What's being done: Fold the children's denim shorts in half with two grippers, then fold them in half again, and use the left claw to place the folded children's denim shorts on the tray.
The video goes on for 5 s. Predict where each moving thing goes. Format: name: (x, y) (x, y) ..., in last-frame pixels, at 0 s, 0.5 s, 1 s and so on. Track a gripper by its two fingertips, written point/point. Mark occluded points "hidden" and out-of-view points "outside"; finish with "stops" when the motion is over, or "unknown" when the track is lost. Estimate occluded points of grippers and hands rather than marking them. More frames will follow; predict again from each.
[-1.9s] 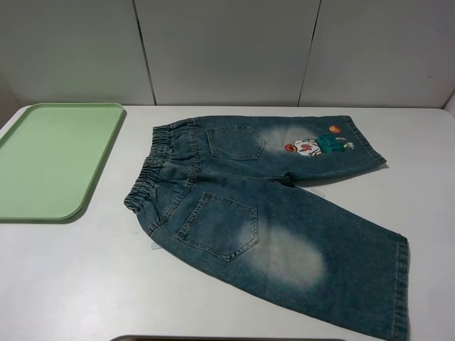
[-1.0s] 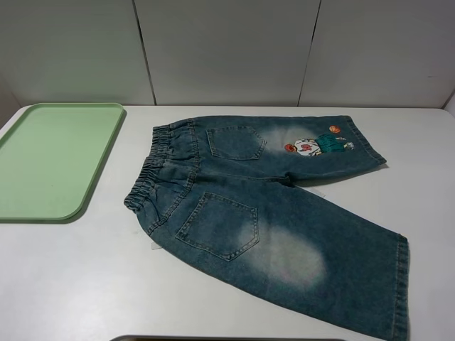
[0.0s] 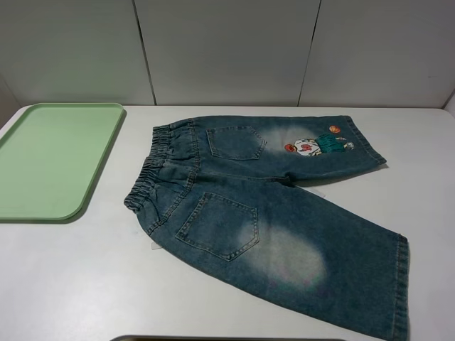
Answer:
left gripper: outside outside outside outside (33, 154)/(18, 61) (91, 178)/(85, 102) (127, 214)/(129, 148) (143, 233)/(146, 171) (149, 237)/(153, 179) (154, 233)/(157, 178) (160, 228)/(161, 177)
right gripper: outside outside outside outside (441, 248)/(454, 195) (427, 279)/(441, 214) (418, 297)/(432, 233) (423, 294)/(428, 235) (407, 298)/(411, 242) (385, 306)/(391, 251) (365, 315)/(372, 261)

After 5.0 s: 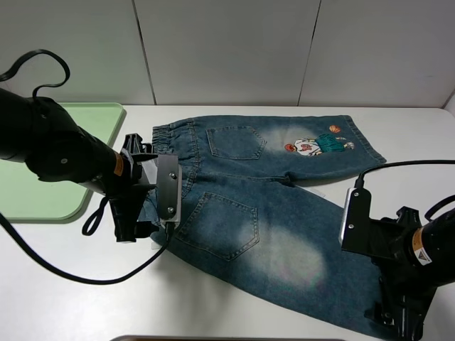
children's denim shorts: (269, 207) (269, 207) (269, 207) (269, 206) (269, 204) (269, 203) (269, 203) (269, 202) (269, 201) (266, 183) (266, 168)
left gripper: (159, 229)/(161, 178) (164, 225)/(164, 175) (169, 221)/(167, 174) (171, 219)/(168, 174) (171, 220)/(168, 175) (162, 228)/(159, 187) (158, 228)/(154, 195) (159, 218)/(156, 200) (159, 211)/(157, 204) (149, 199)/(148, 192) (144, 183)/(144, 177)
right gripper: (365, 314)/(373, 260) (365, 324)/(370, 269) (367, 321)/(369, 275) (369, 311)/(369, 279) (368, 292)/(368, 283) (368, 290)/(368, 283) (368, 289)/(368, 283) (368, 289)/(368, 283) (368, 288)/(368, 282) (363, 234)/(361, 229) (361, 179)/(358, 174)

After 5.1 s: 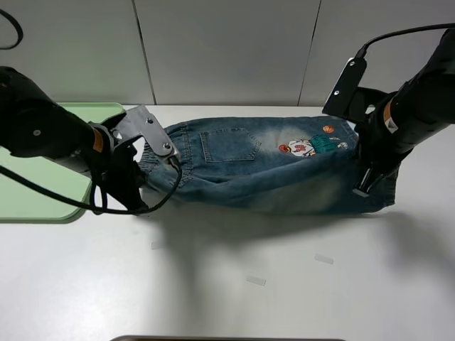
children's denim shorts: (266, 166) (258, 154) (250, 148) (250, 143) (250, 138) (247, 149) stops
left gripper: (144, 180)/(144, 174) (138, 155)/(137, 150) (130, 151)/(131, 146) (138, 136)/(139, 131) (140, 129)/(142, 123) (139, 130)/(150, 115) (133, 104)/(144, 87) (112, 39)/(124, 21) outside outside outside
right gripper: (360, 170)/(358, 165) (357, 145)/(356, 139) (340, 127)/(340, 122) (338, 123)/(337, 118) (345, 111)/(343, 105) (352, 113)/(337, 104) (361, 91)/(348, 83) (380, 59)/(367, 50) outside outside outside

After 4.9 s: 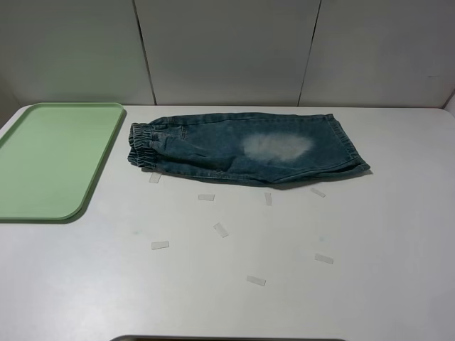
right gripper: outside outside outside outside outside (330, 46)/(365, 41) (316, 78)/(364, 76) (314, 106)/(353, 114) (321, 130)/(355, 133) (318, 137)/(342, 139) (316, 143)/(330, 144)

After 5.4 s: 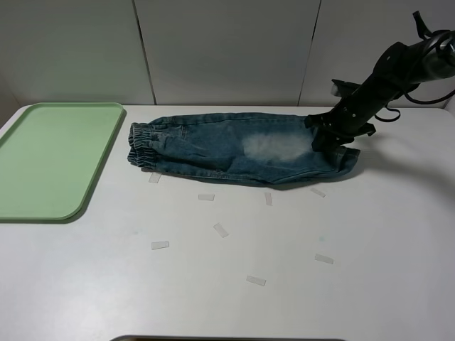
children's denim shorts: (244, 148) (262, 152) (297, 154) (309, 153) (288, 152) (280, 150) stops
right gripper: (314, 148)/(319, 148) (337, 156)/(342, 156) (356, 142)/(362, 142) (349, 125)/(355, 125) (296, 126)/(301, 126) (270, 123)/(279, 123) (233, 118)/(265, 118) (265, 116)/(300, 114) (303, 115)/(340, 110) (397, 99)/(414, 99) (449, 90)/(454, 92)

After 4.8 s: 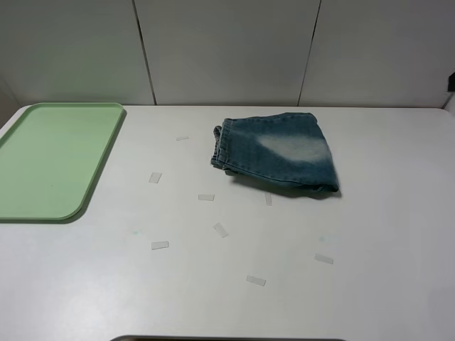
left gripper: outside outside outside outside outside outside outside outside outside (111, 146)/(63, 164) (149, 114)/(105, 135)

